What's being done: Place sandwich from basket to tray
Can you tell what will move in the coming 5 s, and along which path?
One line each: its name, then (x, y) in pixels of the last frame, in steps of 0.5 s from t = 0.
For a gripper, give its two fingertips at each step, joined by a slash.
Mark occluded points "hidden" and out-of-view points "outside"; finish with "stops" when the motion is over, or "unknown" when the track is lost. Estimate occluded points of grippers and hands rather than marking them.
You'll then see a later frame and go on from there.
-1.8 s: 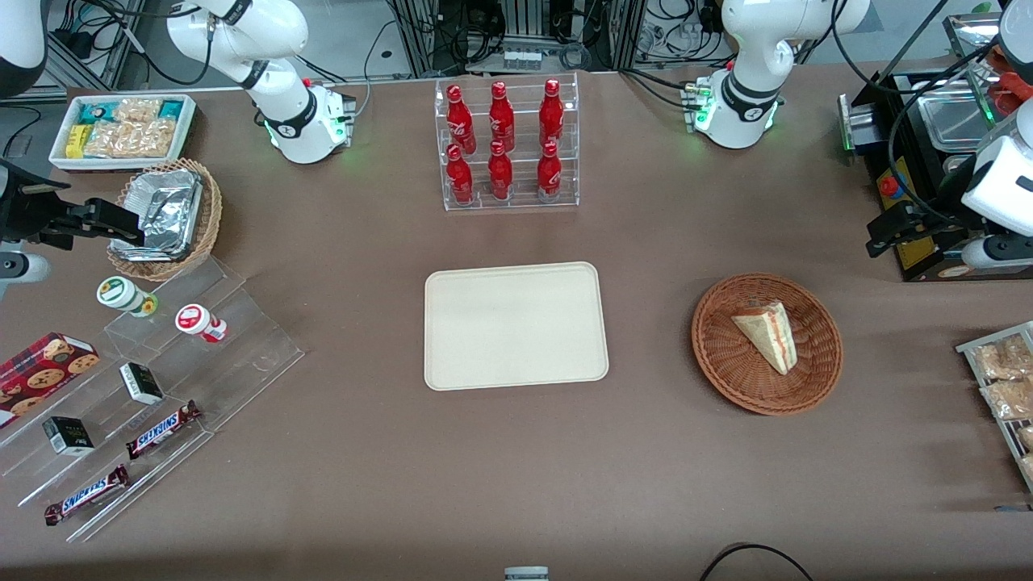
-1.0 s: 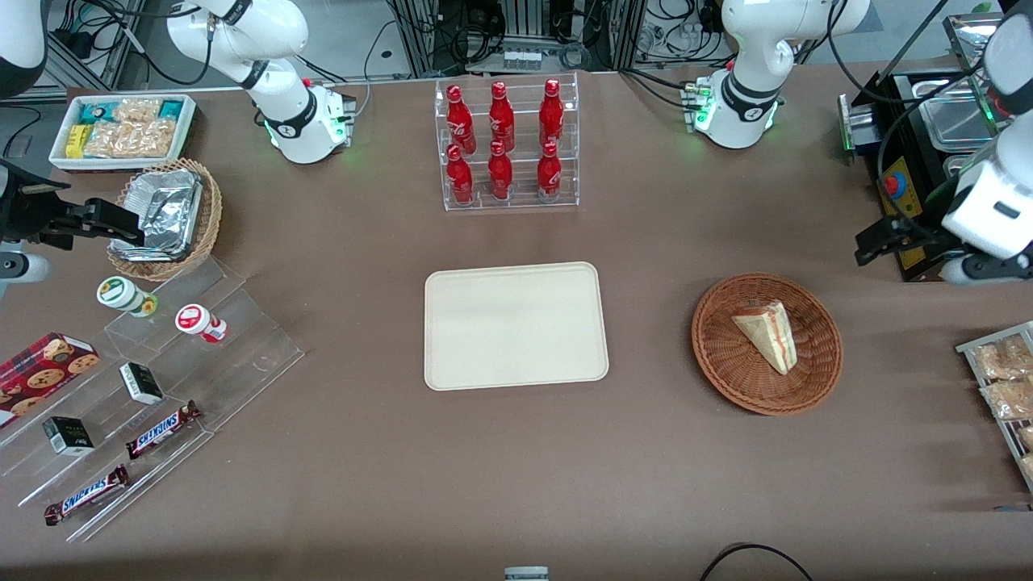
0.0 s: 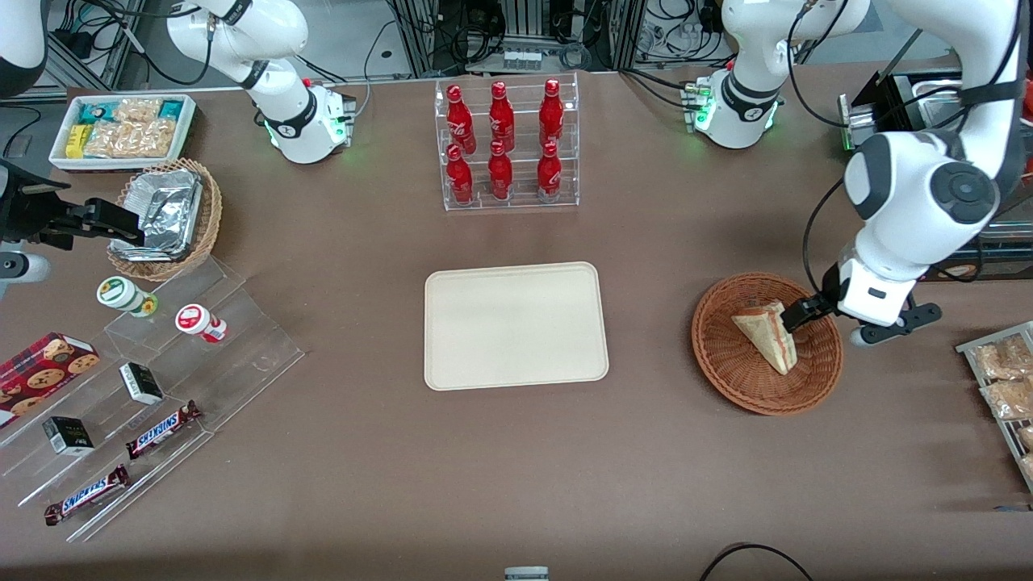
triangular sandwich: (768, 334) (768, 334) (768, 334) (768, 334) (768, 334) (761, 334) (743, 334) (725, 334) (668, 330) (583, 325) (537, 325)
gripper: (789, 328)/(832, 312) (775, 327)/(814, 308) (762, 324)/(801, 306) (758, 324)/(796, 305) (753, 323)/(791, 305) (754, 323)/(784, 308) (767, 324)/(776, 319) (756, 316)/(763, 314) (660, 294)/(668, 293) (576, 287)/(584, 287) (531, 293)/(538, 293)

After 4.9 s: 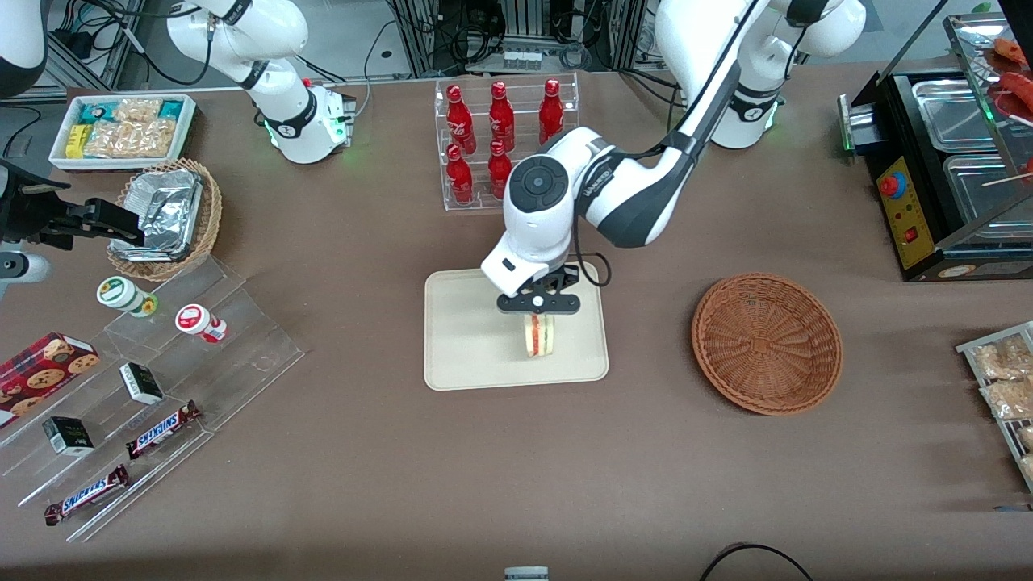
triangular sandwich: (539, 326) (527, 321) (517, 316) (512, 311) stops
gripper: (535, 293)/(543, 293) (527, 291)/(534, 292) (512, 289)/(519, 290) (507, 288)/(515, 288) (493, 288)/(530, 288) (503, 280)/(550, 277) (568, 285)/(621, 274) (676, 304)/(736, 293) (762, 301)/(826, 293) (853, 290)/(918, 280) (894, 279)/(959, 267)

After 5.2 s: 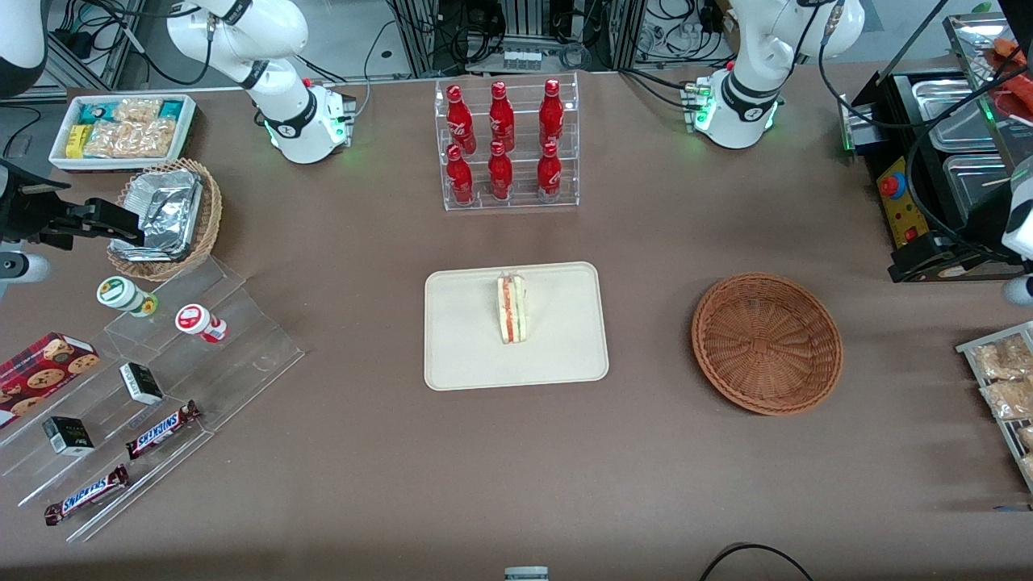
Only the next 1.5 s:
gripper: (895, 276)/(959, 264) (906, 274)/(967, 264) (874, 239)/(937, 236) (871, 230)/(936, 232)

